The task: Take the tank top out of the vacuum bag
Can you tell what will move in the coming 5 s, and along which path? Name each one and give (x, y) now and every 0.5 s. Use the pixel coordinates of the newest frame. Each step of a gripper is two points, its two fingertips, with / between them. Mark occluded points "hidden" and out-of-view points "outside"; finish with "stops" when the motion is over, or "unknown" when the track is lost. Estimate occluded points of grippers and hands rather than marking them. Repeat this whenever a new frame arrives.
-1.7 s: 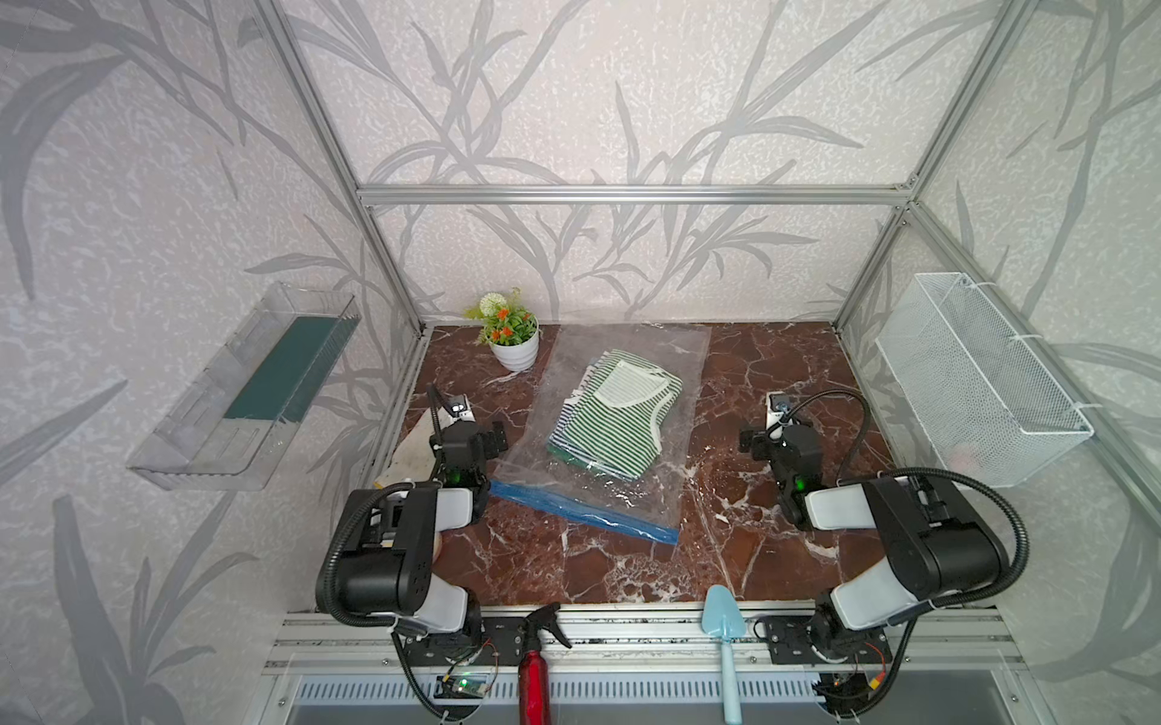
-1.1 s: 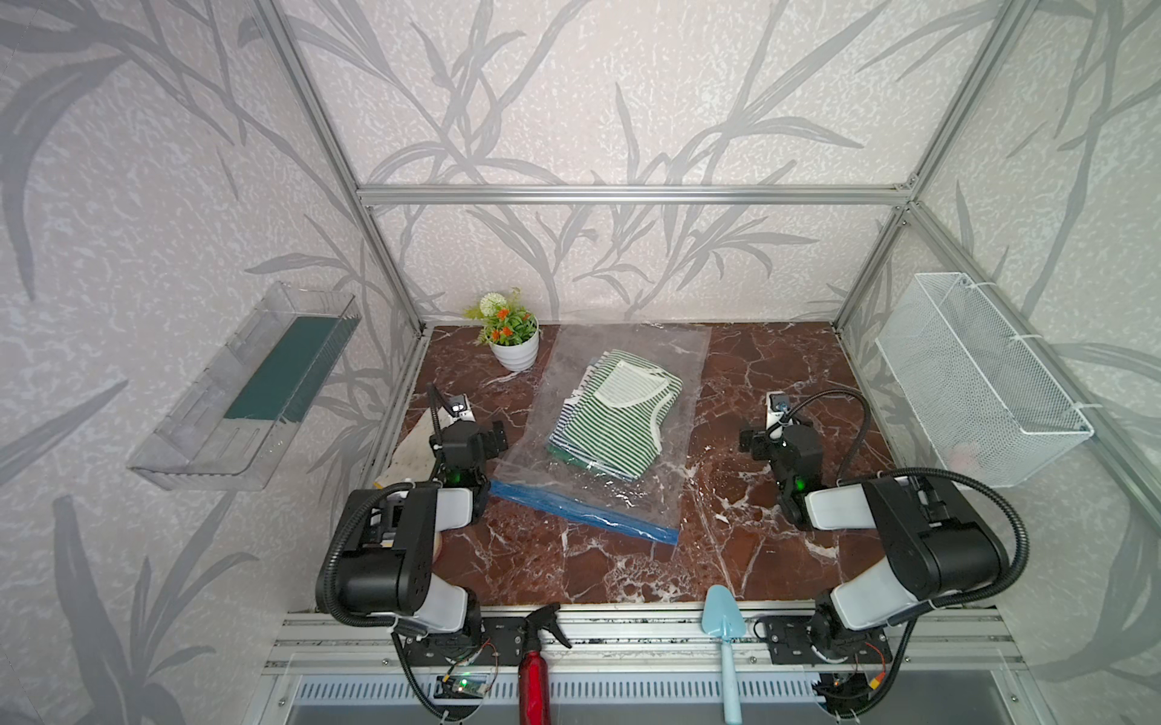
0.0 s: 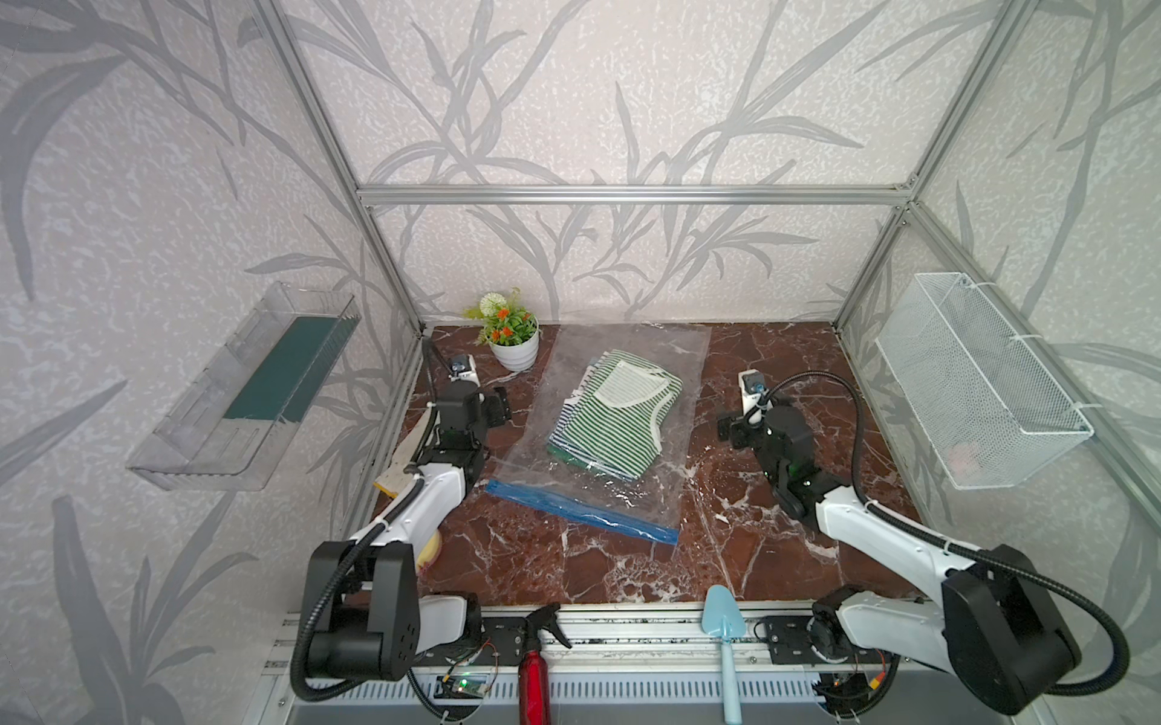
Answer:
clear vacuum bag with blue zipper: (606, 428) (606, 428) (606, 428) (607, 428) (607, 428) (608, 428) (625, 429) (631, 430) (631, 430) (630, 438) (631, 451)
green and white striped tank top: (619, 413) (619, 413) (619, 413) (619, 413) (619, 413) (619, 413) (635, 416) (642, 417) (642, 417) (641, 430) (645, 439)
navy and white striped garment: (608, 417) (608, 417) (608, 417) (608, 417) (608, 417) (608, 417) (623, 418) (629, 419) (629, 419) (632, 433) (634, 444)
robot's left gripper: (466, 394)/(502, 388) (516, 408)/(545, 402) (517, 392)/(545, 386) (522, 401)/(549, 395) (535, 403)/(551, 400) (556, 401)/(556, 401) (539, 402)/(562, 399) (552, 412)/(570, 407) (566, 408)/(567, 407) (562, 421)/(562, 420) (553, 430)/(554, 430)
robot's right gripper: (719, 402)/(765, 392) (682, 444)/(715, 443) (686, 439)/(714, 446) (675, 434)/(696, 439) (669, 439)/(677, 441) (676, 438)/(677, 439) (702, 435)/(703, 435) stops

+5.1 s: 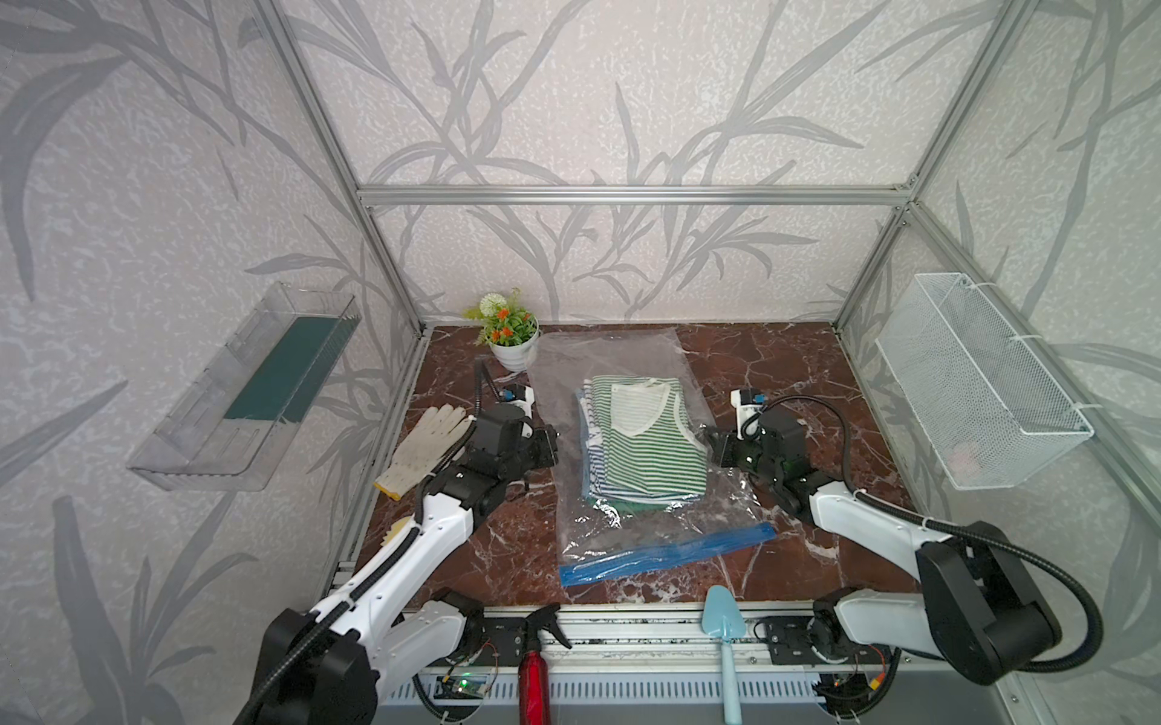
clear vacuum bag with blue zipper: (631, 453) (610, 456) (589, 458) (568, 460) (552, 463) (545, 463) (546, 464) (546, 464) (546, 464) (546, 460) (545, 453)
green and white striped tank top: (646, 440) (625, 441) (604, 442) (582, 442) (560, 446) (548, 448) stops
navy and white striped garment: (635, 446) (614, 449) (594, 452) (573, 455) (553, 458) (542, 457) stops
robot's left gripper: (552, 432)/(553, 432) (566, 454)/(567, 454) (582, 472)/(582, 472) (531, 464)/(532, 464) (515, 479)/(516, 479) (503, 499)/(523, 490) (550, 466)/(581, 465) (649, 478)/(678, 496) (636, 477)/(656, 493) (640, 465)/(640, 465) (634, 443)/(635, 443)
robot's right gripper: (707, 429)/(708, 430) (717, 429)/(717, 429) (680, 406)/(680, 406) (615, 404)/(616, 403) (580, 410)/(581, 410) (578, 394)/(581, 392) (636, 385)/(658, 380) (758, 446)/(785, 460) (753, 458)/(778, 471) (727, 474)/(750, 483) (676, 486)/(695, 489)

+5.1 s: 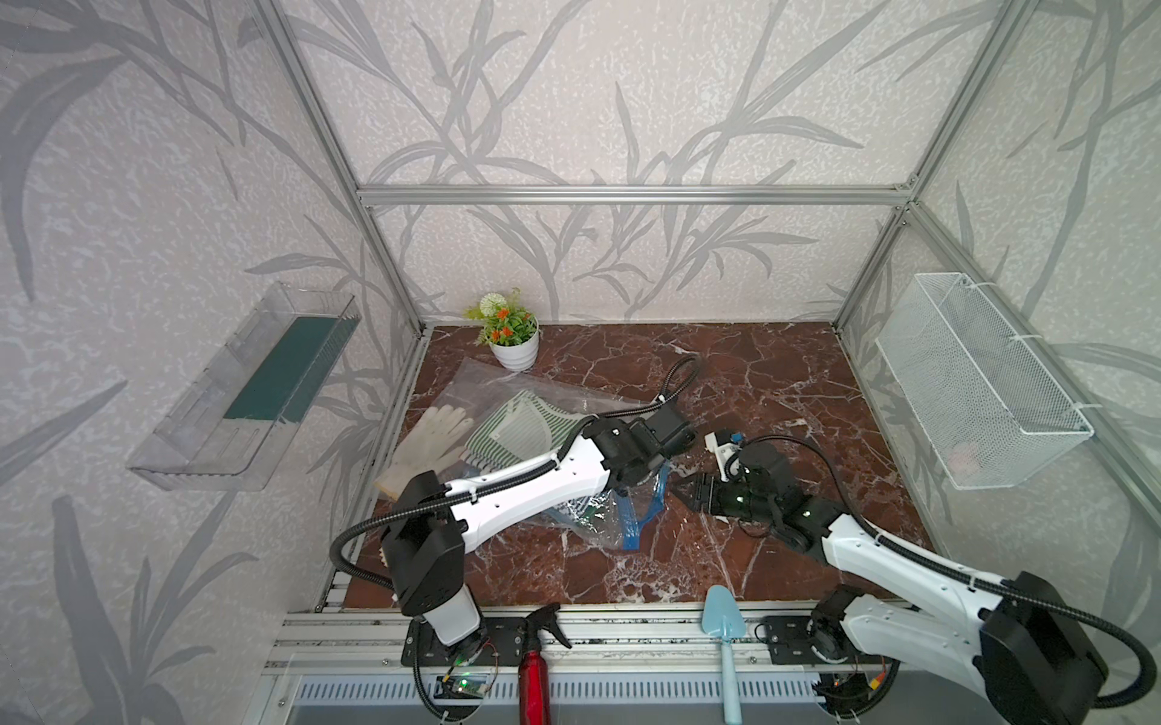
robot's right gripper: (670, 487)/(687, 490) (638, 487)/(653, 488) (614, 482)/(628, 483) (606, 480)/(618, 481) (598, 475)/(609, 477) (597, 474)/(607, 475) (600, 476)/(610, 477) (597, 470)/(605, 471) (597, 469)/(606, 471) (597, 465)/(601, 466) (598, 463)/(599, 463)

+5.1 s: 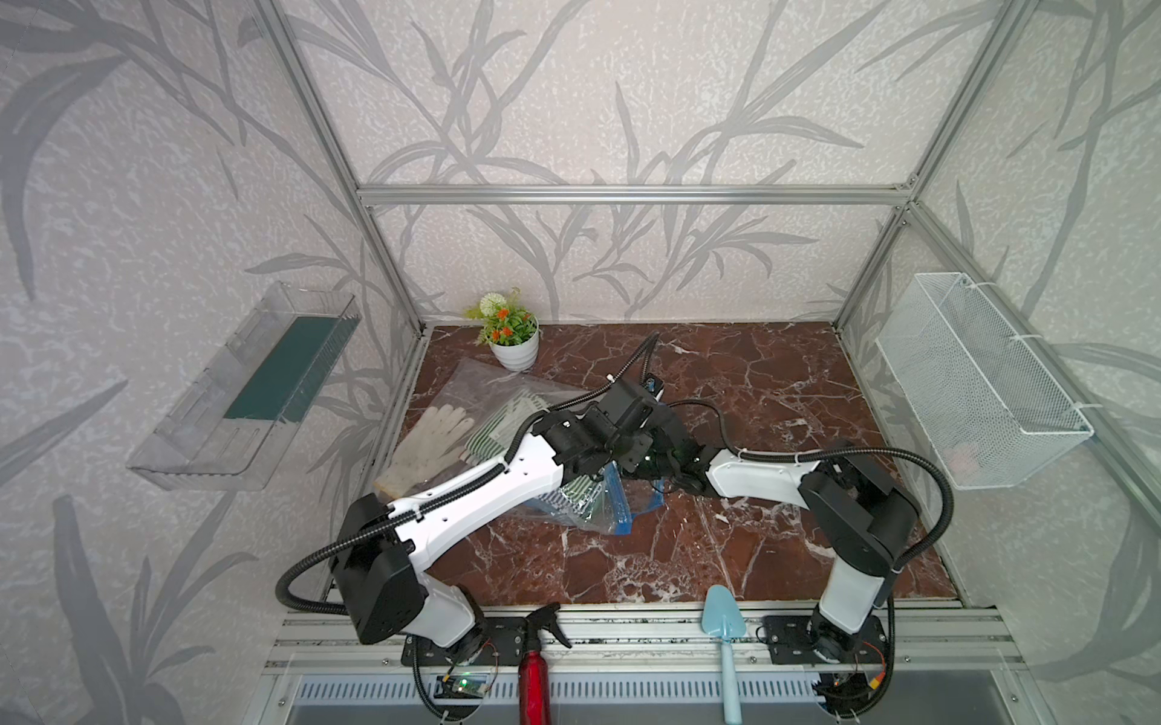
green and white striped tank top: (546, 449) (561, 453) (584, 462) (585, 463) (585, 463) (587, 464) (591, 467) (605, 472) (625, 478) (651, 478) (700, 477)
robot's right gripper: (598, 462)/(599, 462) (610, 466)/(611, 466) (632, 473)/(632, 473) (627, 483)/(636, 486) (624, 483)/(638, 488) (616, 477)/(619, 478) (620, 468)/(621, 468) (641, 467)/(642, 468) (668, 470)/(669, 470) (689, 464)/(690, 464) (720, 453)/(721, 454)

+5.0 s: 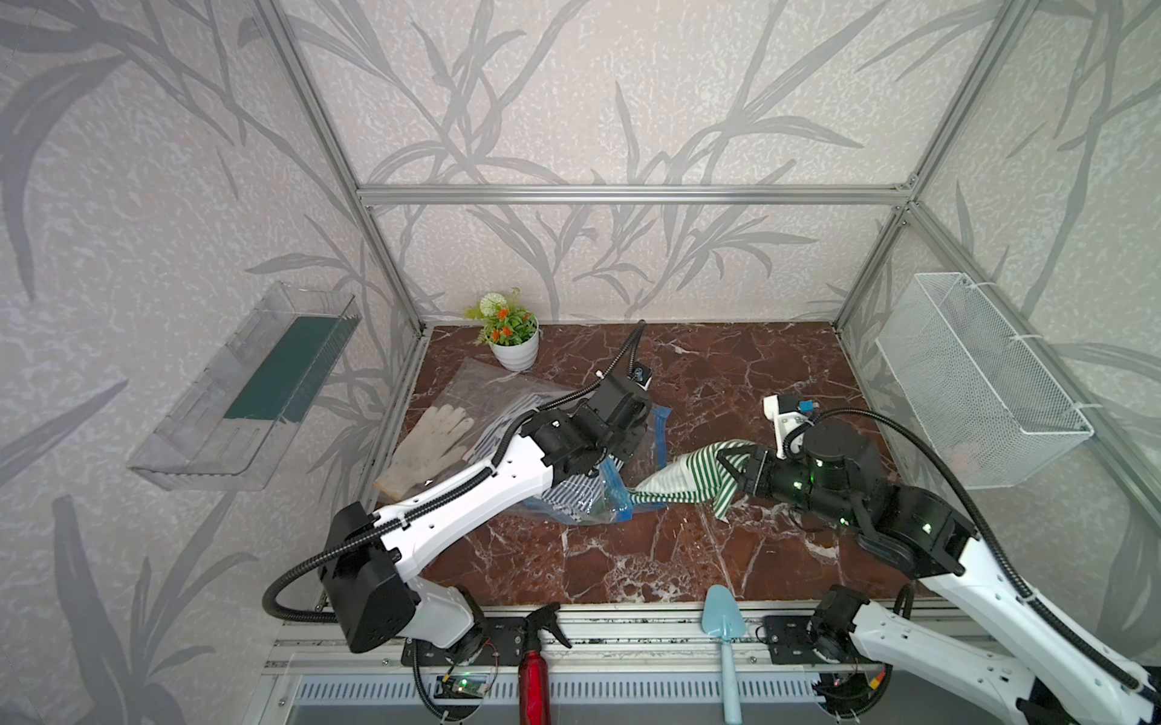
green and white striped tank top: (700, 477) (738, 469) (751, 439) (755, 393) (747, 335) (748, 333) (750, 333) (744, 365) (742, 386) (741, 406) (741, 410)
robot's right gripper: (720, 453)/(721, 454) (755, 443)/(757, 443) (784, 411)/(785, 412) (777, 363)/(778, 364) (763, 304)/(764, 305) (761, 293)/(762, 293) (761, 302)/(762, 303) (757, 381)/(758, 382) (757, 420)/(758, 421) (761, 427)/(778, 436) (736, 447)/(751, 447)

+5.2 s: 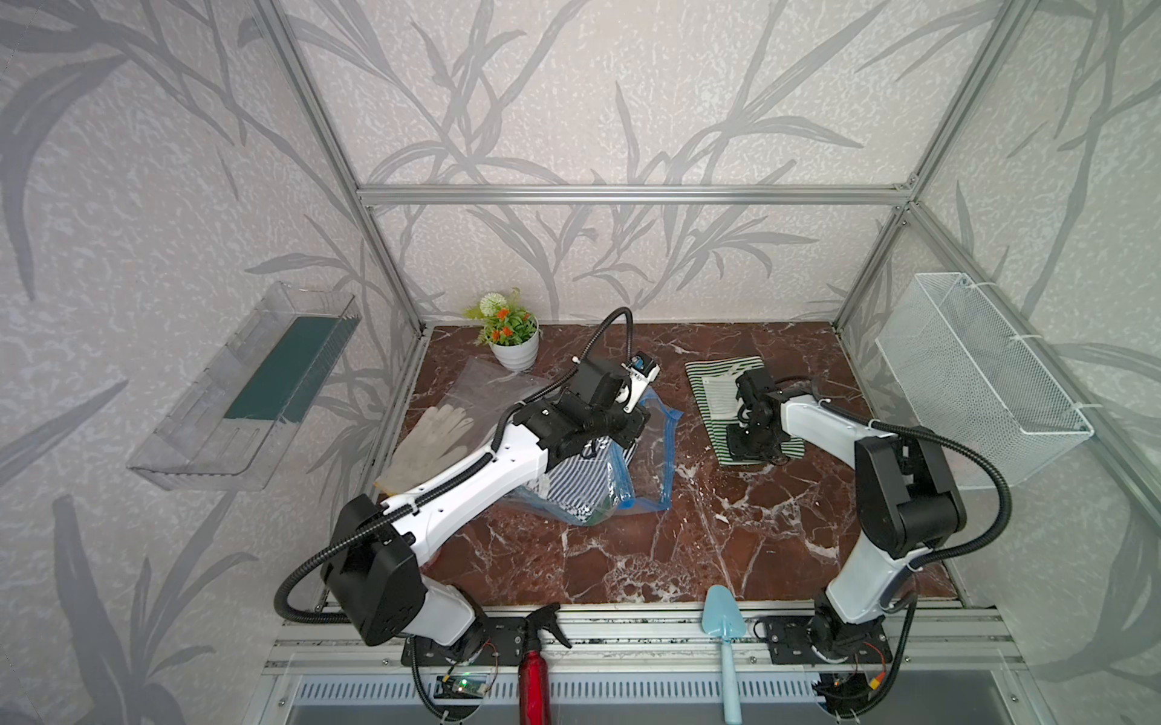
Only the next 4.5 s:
robot's right gripper: (731, 455)/(746, 456) (714, 451)/(728, 452) (728, 438)/(744, 440) (750, 448)/(765, 452) (756, 452)/(777, 455) (721, 453)/(747, 454) (673, 471)/(685, 468) (639, 490)/(647, 487) (620, 485)/(630, 483) (611, 486)/(625, 486)

